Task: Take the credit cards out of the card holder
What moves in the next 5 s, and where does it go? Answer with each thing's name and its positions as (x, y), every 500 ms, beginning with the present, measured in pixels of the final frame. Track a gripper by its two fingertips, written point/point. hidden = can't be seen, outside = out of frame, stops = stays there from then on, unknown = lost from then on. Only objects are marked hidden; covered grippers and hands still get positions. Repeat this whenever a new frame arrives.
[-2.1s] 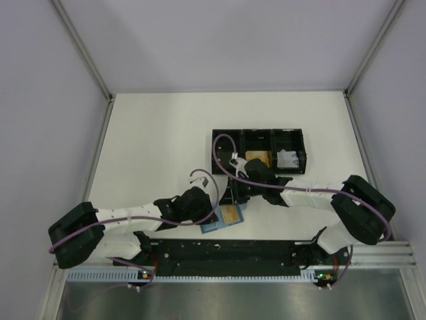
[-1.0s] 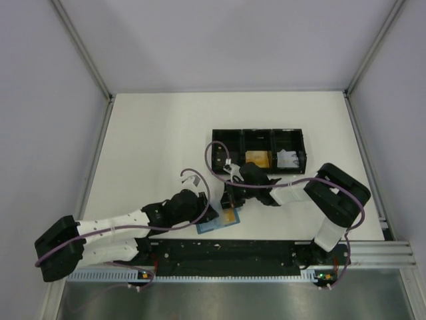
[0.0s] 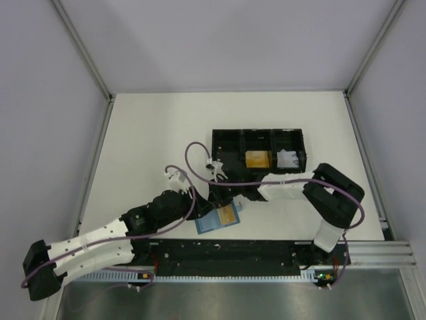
gold credit card: (226, 214) (226, 214) (226, 213) (224, 214) (221, 214) (220, 215) stops
robot's left gripper: (207, 206)/(214, 205) (215, 206)/(221, 205) (214, 212)/(219, 211) (215, 213)/(220, 211) (215, 214)/(220, 212) (216, 214)/(216, 214) stops
robot's right gripper: (206, 208)/(206, 208) (228, 204)/(229, 204) (230, 206)/(231, 205) (229, 209)/(230, 209) (226, 211)/(227, 211) stops

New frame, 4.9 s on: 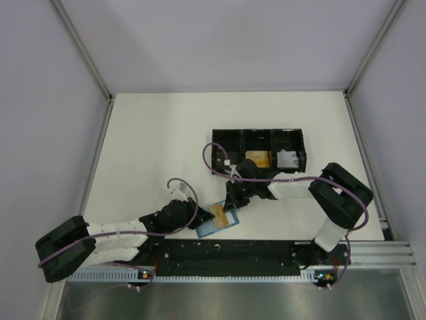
gold credit card: (218, 216) (213, 216) (204, 213) (202, 207) (219, 204) (227, 204) (242, 173) (262, 161) (254, 157) stops
robot's left gripper: (213, 215)/(213, 215) (208, 215)/(208, 215) (197, 214)/(197, 214) (197, 206)/(197, 206) (215, 204)/(215, 204) (222, 201)/(222, 203) (161, 166)/(182, 166) (143, 168)/(165, 165) (138, 169)/(161, 165) (138, 169)/(161, 165) (135, 169)/(158, 165)
robot's right gripper: (224, 210)/(224, 210) (224, 210)/(224, 210) (226, 208)/(226, 208) (231, 197)/(236, 195) (232, 205)/(234, 192) (231, 204)/(231, 204) (252, 167)/(252, 167) (265, 162)/(265, 162) (254, 156)/(254, 156) (255, 154)/(267, 157) (296, 145)/(320, 151)

